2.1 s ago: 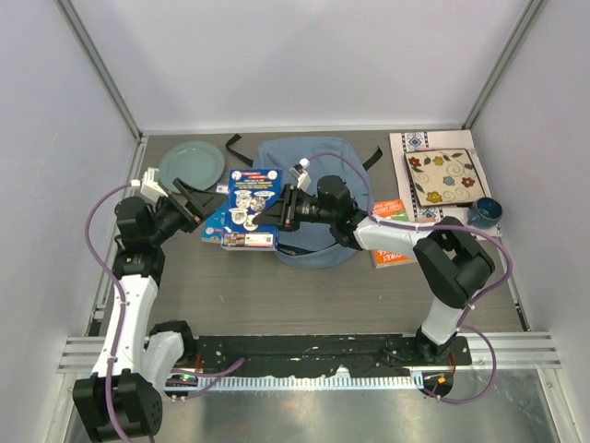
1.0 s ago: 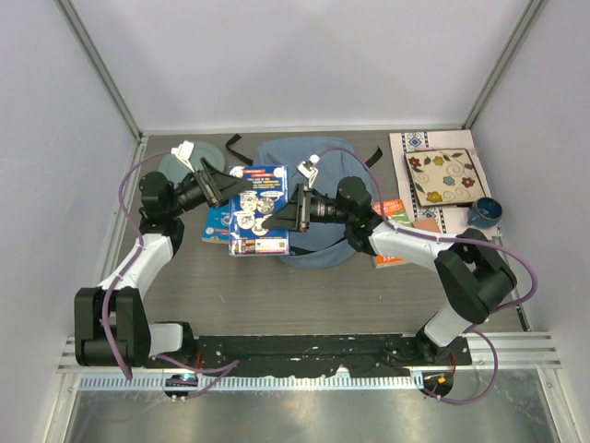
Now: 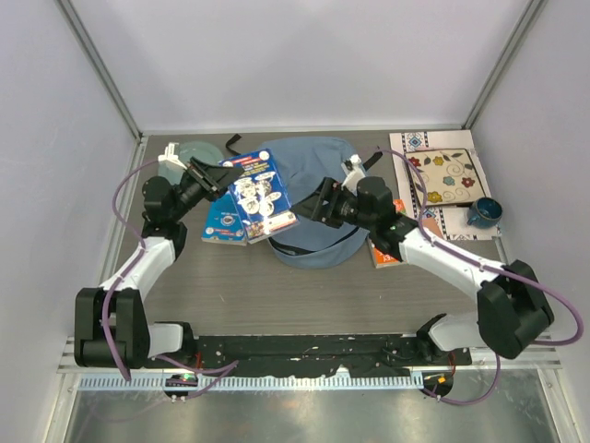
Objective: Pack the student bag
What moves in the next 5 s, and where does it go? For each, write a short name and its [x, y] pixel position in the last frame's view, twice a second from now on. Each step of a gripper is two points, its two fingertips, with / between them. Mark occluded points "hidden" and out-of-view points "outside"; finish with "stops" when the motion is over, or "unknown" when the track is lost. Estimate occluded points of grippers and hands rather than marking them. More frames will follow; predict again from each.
dark blue comic book: [259, 196] [274, 190] [271, 191] [270, 191] [270, 188] [271, 187] [273, 186] [274, 185] [274, 184] [323, 179] [379, 194]
robot's left gripper: [241, 172]/[242, 169] [248, 173]/[249, 168] [243, 176]/[243, 171] [244, 175]/[245, 170] [248, 171]/[248, 166] [250, 169]/[249, 165] [251, 170]/[250, 165] [251, 168]/[250, 164] [248, 170]/[247, 166] [251, 184]/[262, 168] [291, 206]/[313, 217]
robot's right gripper: [291, 210]/[307, 215] [293, 213]/[302, 220] [292, 206]/[299, 216] [294, 205]/[302, 217] [290, 204]/[297, 217] [294, 203]/[301, 216] [286, 203]/[294, 215] [284, 199]/[288, 208] [280, 201]/[282, 205] [315, 195]/[319, 199] [373, 206]/[379, 211]

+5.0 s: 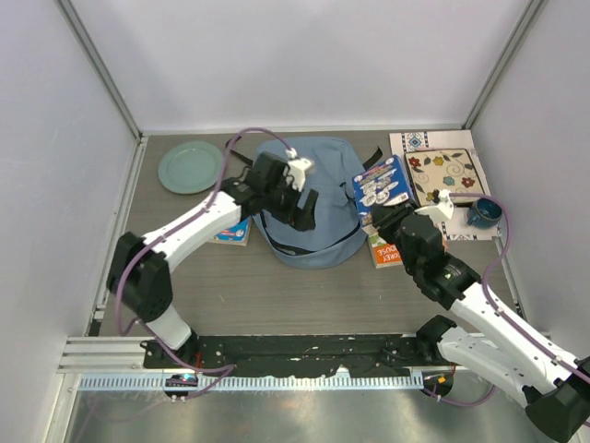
dark blue comic book: [384, 196] [385, 199] [384, 202] [383, 204] [389, 205] [362, 216] [358, 214] [348, 240] [340, 256] [336, 230] [340, 212]
robot's left gripper: [293, 214]/[314, 226] [292, 241]/[308, 254] [303, 253]/[303, 253] [307, 222]/[308, 222] [307, 205]/[308, 205] [309, 195]/[309, 195] [310, 186]/[310, 186] [308, 178]/[309, 178] [303, 173]/[303, 173] [300, 187]/[301, 187] [305, 194]/[306, 194]
robot's right gripper: [374, 207]/[380, 212] [376, 212]/[383, 217] [374, 214]/[381, 219] [373, 216]/[380, 221] [385, 222]/[391, 227] [351, 233]/[357, 236] [364, 231]/[369, 232] [347, 256]/[352, 259] [344, 266]/[350, 270] [341, 237]/[344, 243] [341, 214]/[342, 219]

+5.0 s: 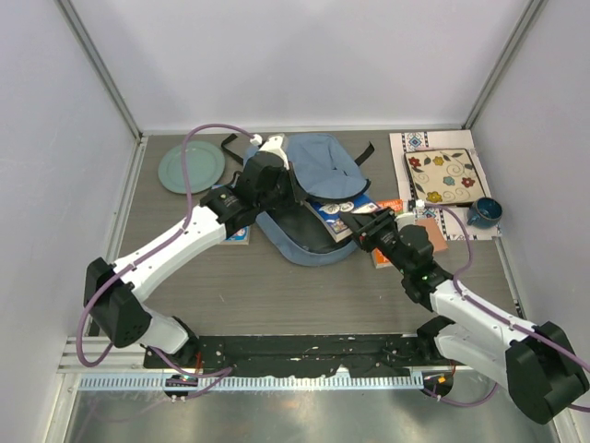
dark blue comic book: [340, 210] [329, 209] [321, 209] [317, 204] [313, 198] [308, 191] [304, 189] [309, 196] stops
blue fabric backpack: [308, 198] [303, 196] [302, 196] [300, 195] [298, 195] [297, 195] [294, 196] [295, 197] [297, 198] [301, 201] [305, 203]
robot's left gripper: [306, 195]/[306, 194] [316, 190]/[317, 190] [317, 182]/[318, 182] [319, 186]/[320, 186] [318, 189]/[319, 189] [323, 191]/[323, 192] [321, 202]/[321, 202] [314, 206]/[314, 206] stops
robot's right gripper: [341, 214]/[342, 220] [328, 215]/[329, 220] [323, 218]/[324, 224] [321, 206]/[322, 211] [314, 214]/[316, 220] [302, 195]/[303, 200] [299, 191]/[301, 198] [308, 203]/[320, 220] [314, 215]/[323, 225] [308, 209]/[316, 218] [339, 212]/[353, 221]

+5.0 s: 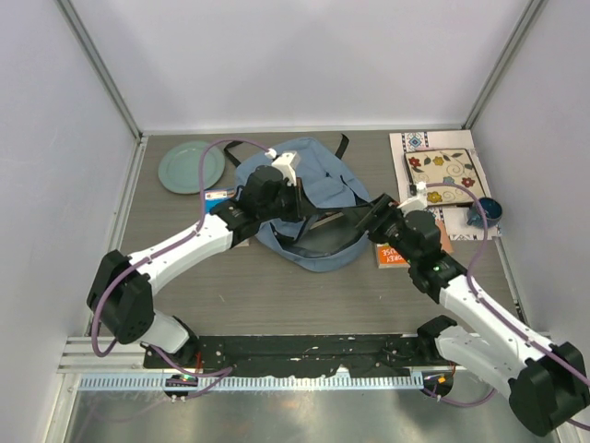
robot's left gripper: [314, 208]/[315, 208] [271, 206]/[301, 206] [195, 231]/[221, 213] [194, 242]/[217, 223] [194, 242]/[214, 222] [202, 237]/[213, 224] [202, 236]/[208, 229] [190, 242]/[210, 220] [177, 233]/[197, 210] [201, 220]/[211, 196] [206, 237]/[215, 210]
robot's right gripper: [344, 210]/[359, 219] [346, 201]/[362, 209] [261, 230]/[281, 230] [232, 235]/[250, 235] [232, 237]/[250, 238] [238, 237]/[244, 238] [239, 235]/[241, 235] [233, 238]/[235, 238] [233, 217]/[234, 218] [241, 208]/[242, 209] [247, 211]/[248, 212]

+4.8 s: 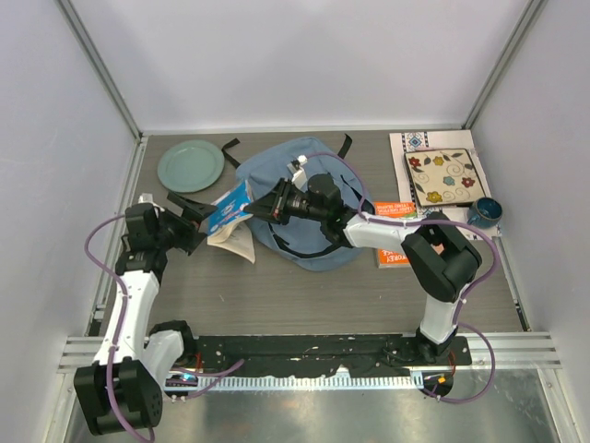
light blue paperback book: [230, 217] [232, 219] [239, 224] [241, 224] [228, 203] [229, 183] [234, 171] [231, 168] [230, 170] [254, 181] [377, 167]
robot's left gripper: [205, 233]/[214, 207] [215, 241]/[219, 213] [222, 225]/[224, 204] [227, 217]/[228, 211] [207, 192]/[209, 187] [208, 170]/[210, 165] [216, 159]/[218, 155] [213, 158]/[215, 154] [211, 160]/[212, 156] [215, 182]/[222, 168] [271, 195]/[296, 194]
robot's right gripper: [246, 210]/[247, 211] [249, 215]/[250, 216] [257, 227]/[259, 228] [260, 227]/[261, 228] [279, 210]/[291, 220] [256, 220]/[261, 240] [248, 195]/[246, 219] [241, 185]/[239, 210] [241, 183]/[239, 198] [259, 194]/[259, 200] [381, 170]/[384, 176]

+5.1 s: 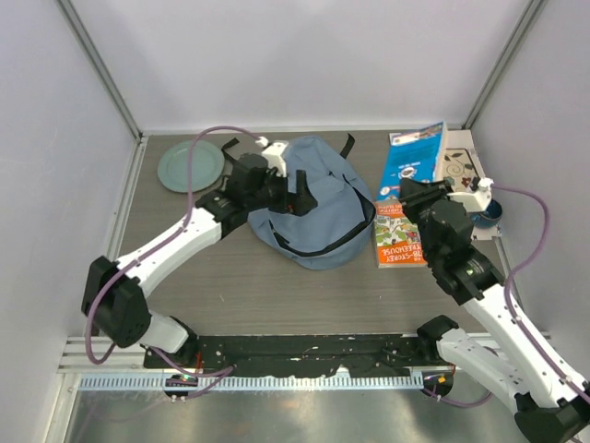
light blue paperback book: [413, 163] [452, 179] [455, 181] [450, 182] [424, 197] [382, 217] [341, 217] [323, 209] [316, 201] stops
robot's left gripper: [292, 198]/[317, 204] [336, 215]/[358, 233] [339, 218]/[359, 237] [342, 221]/[344, 224] [330, 200]/[331, 201] [325, 178]/[325, 179] [324, 177]/[325, 178] [322, 175]/[322, 176] [323, 179]/[323, 180] [321, 180]/[322, 180] [320, 185]/[321, 185]
robot's right gripper: [404, 180]/[408, 186] [440, 197]/[446, 203] [440, 198]/[446, 204] [437, 198]/[443, 204] [412, 215]/[418, 221] [378, 227]/[382, 232] [341, 229]/[344, 235] [324, 219]/[326, 225] [322, 210]/[324, 216] [307, 206]/[314, 217] [315, 217]/[330, 233]

